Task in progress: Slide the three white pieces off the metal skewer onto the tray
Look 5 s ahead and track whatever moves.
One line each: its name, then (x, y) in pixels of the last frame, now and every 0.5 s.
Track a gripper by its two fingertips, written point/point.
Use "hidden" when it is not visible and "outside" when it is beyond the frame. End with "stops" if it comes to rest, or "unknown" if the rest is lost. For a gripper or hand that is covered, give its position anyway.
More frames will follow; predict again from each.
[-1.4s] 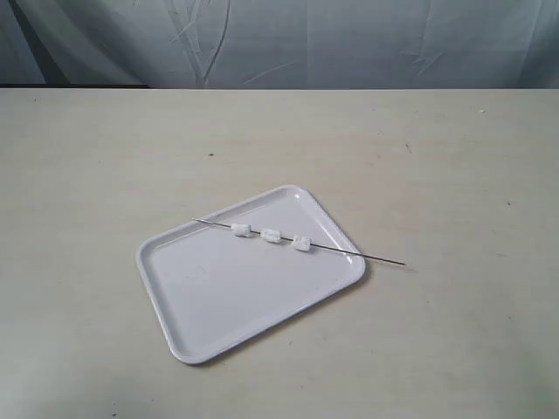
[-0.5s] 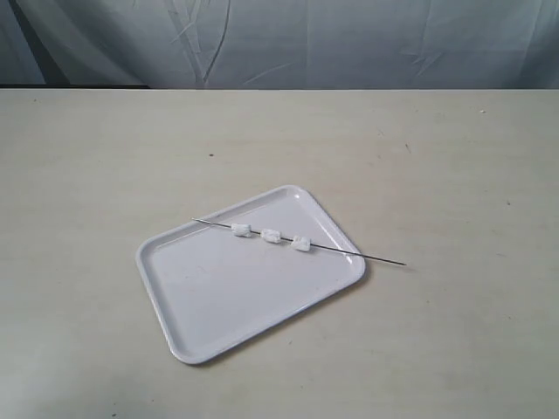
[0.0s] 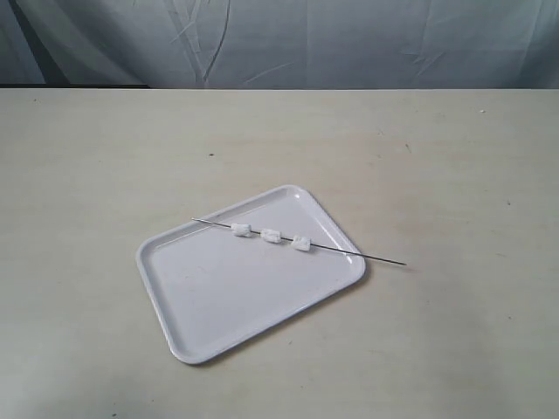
metal skewer: (299, 242) (299, 242) (299, 242) (299, 242) (299, 242) (299, 242) (302, 245) (300, 207) (297, 162) (300, 184) (294, 230)
white piece: (241, 230) (241, 230) (241, 230) (241, 230) (241, 230) (241, 230) (243, 238) (237, 191) (231, 131) (238, 138) (239, 169)
white piece: (271, 236) (271, 236) (271, 236) (271, 236) (271, 236) (271, 236) (275, 241) (270, 199) (266, 148) (269, 161) (264, 197)
white piece: (301, 244) (301, 244) (301, 244) (301, 244) (301, 244) (301, 244) (306, 247) (303, 208) (299, 164) (297, 181) (285, 220)
robot's left gripper: outside outside outside outside outside outside outside outside outside (70, 299)/(71, 299) (141, 241)/(141, 241)
robot's right gripper: outside outside (438, 201)/(459, 188) (375, 173)/(386, 153) (340, 236)/(342, 213) (337, 267)/(337, 242) (337, 261)/(337, 257) (335, 233)/(335, 232) (331, 183)/(331, 182) (324, 181)/(325, 180) (307, 265)/(308, 265)

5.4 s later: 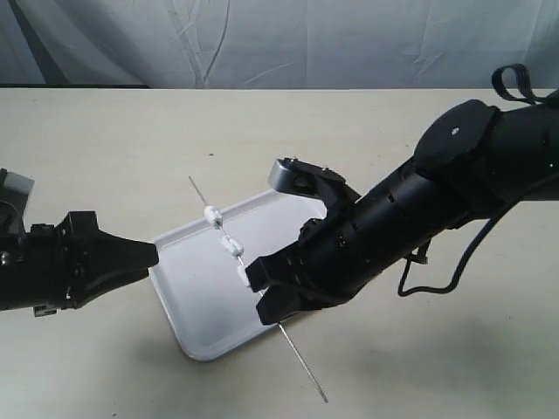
metal skewer: (259, 289) (245, 294) (259, 298) (273, 301) (245, 309) (244, 308) (241, 311) (239, 313) (242, 323) (265, 359) (277, 373)
white piece: (212, 215) (202, 219) (228, 220) (255, 221) (232, 230) (233, 230) (233, 230) (233, 230) (235, 232) (250, 246) (262, 258)
white piece: (231, 246) (221, 251) (242, 253) (263, 254) (238, 263) (238, 261) (236, 264) (235, 268) (238, 279) (258, 315) (269, 333)
white piece: (247, 274) (237, 279) hidden hidden hidden hidden hidden hidden hidden hidden (274, 373)
robot's left gripper: (150, 267)/(160, 253) (163, 232)/(173, 216) (227, 252)/(239, 239) (230, 243)/(242, 231) (233, 240)/(248, 222) (235, 238)/(246, 224) (236, 237)/(244, 226) (237, 236)/(245, 226) (237, 235)/(244, 225) (231, 228)/(239, 219) (227, 239)/(239, 226)
robot's right gripper: (260, 317)/(261, 317) (248, 323)/(250, 323) (285, 347)/(287, 347) (266, 332)/(267, 333) (240, 346)/(242, 346) (238, 345)/(240, 345) (233, 351)/(234, 351) (230, 354)/(232, 355) (221, 367)/(223, 367) outside outside

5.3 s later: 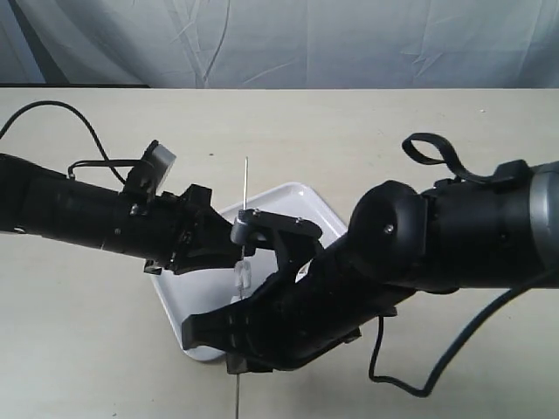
metal skewer: (240, 301) (280, 295) (297, 287) (280, 279) (263, 271) (257, 278) (266, 306) (274, 335) (321, 381) (295, 292) (250, 271)
white piece: (243, 274) hidden hidden hidden hidden hidden hidden (217, 223) (208, 219) hidden hidden
white piece: (239, 306) (278, 292) (294, 280) (277, 269) (260, 258) (253, 264) (261, 297) (268, 330) (315, 375) (286, 273) (242, 255)
robot's left gripper: (246, 260)/(258, 247) (249, 251)/(261, 237) (257, 240)/(266, 225) (257, 239)/(268, 221) (259, 237)/(268, 222) (260, 235)/(265, 226) (251, 234)/(258, 226) (226, 225)/(233, 217) (210, 231)/(222, 218) (243, 260)/(256, 241) (244, 259)/(257, 239)
robot's right gripper: (230, 365)/(232, 364) (282, 360)/(284, 361) (289, 331)/(291, 331) (258, 309)/(259, 310) (244, 301)/(245, 301) (243, 304)/(245, 304) (249, 346)/(251, 346) (269, 365)/(271, 364) outside (294, 319)/(295, 319) (247, 297)/(249, 297)

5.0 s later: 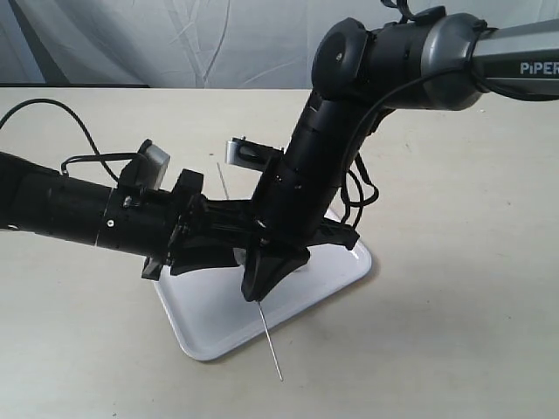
metal skewer: (250, 271) (247, 271) (245, 278) (265, 309) (293, 329) (293, 330) (284, 331) (275, 335) (283, 349) (311, 350) (304, 361)
white piece: (242, 255) (240, 254) (236, 250) (247, 260) (260, 252) (262, 254) (255, 255) (242, 254) (236, 245) (259, 251) (250, 256)
robot's left gripper: (244, 259)/(257, 239) (246, 255)/(253, 244) (242, 243)/(250, 232) (239, 242)/(248, 232) (238, 242)/(246, 231) (257, 260)/(266, 249) (252, 265)/(267, 248) (252, 258)/(262, 247) (238, 240)/(249, 230) (243, 252)/(256, 240) (240, 267)/(258, 252)
robot's right gripper: (247, 297)/(249, 297) (244, 296)/(245, 296) (239, 306)/(241, 306) (268, 345)/(270, 345) (304, 381)/(305, 381) (304, 381)/(306, 381) (289, 385)/(291, 385) (281, 386)/(282, 385) (294, 417)/(296, 417) (340, 411)/(342, 410) outside

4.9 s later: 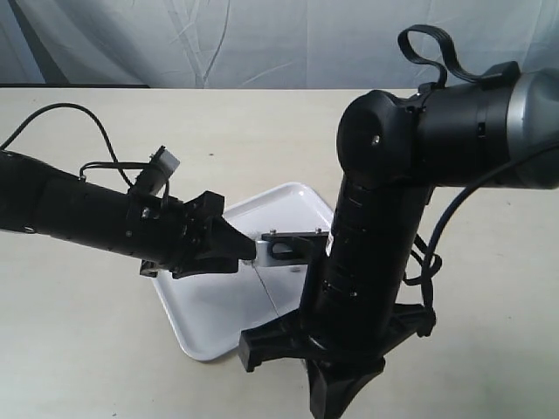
metal skewer: (302, 358) (310, 371) (317, 385) (325, 398) (345, 332) (310, 275) (300, 270) (290, 271) (295, 267) (309, 258) (323, 250)
white piece: (295, 258) (295, 258) (295, 258) (295, 258) (294, 261) hidden hidden (336, 242) stops
white piece: (250, 256) hidden hidden hidden (266, 256) (266, 253) hidden (256, 261) stops
robot's left gripper: (242, 266)/(260, 251) (242, 261)/(253, 252) (245, 247)/(251, 242) (232, 228)/(238, 223) (229, 245)/(248, 232) (234, 254)/(252, 243) (236, 244)/(236, 244) (171, 229)/(171, 229) (57, 180)/(57, 180) outside outside
robot's right gripper: outside outside (288, 412)/(290, 412) outside (387, 411)/(389, 410) (322, 306)/(323, 305) (314, 282)/(316, 280) (309, 274)/(329, 257) (270, 186)/(293, 169) (369, 160)/(397, 137) (462, 209)/(495, 190)

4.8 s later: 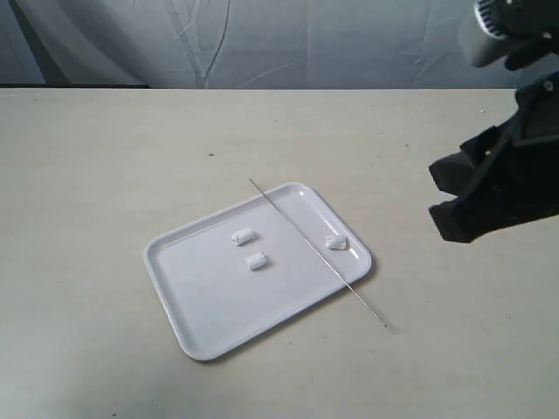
metal skewer: (318, 253) (331, 244) stops
robot's right gripper: (437, 179)/(470, 157) (523, 267)/(556, 253) (549, 253)/(549, 252) (542, 256)/(542, 256) (544, 253)/(544, 253) outside outside outside outside stops

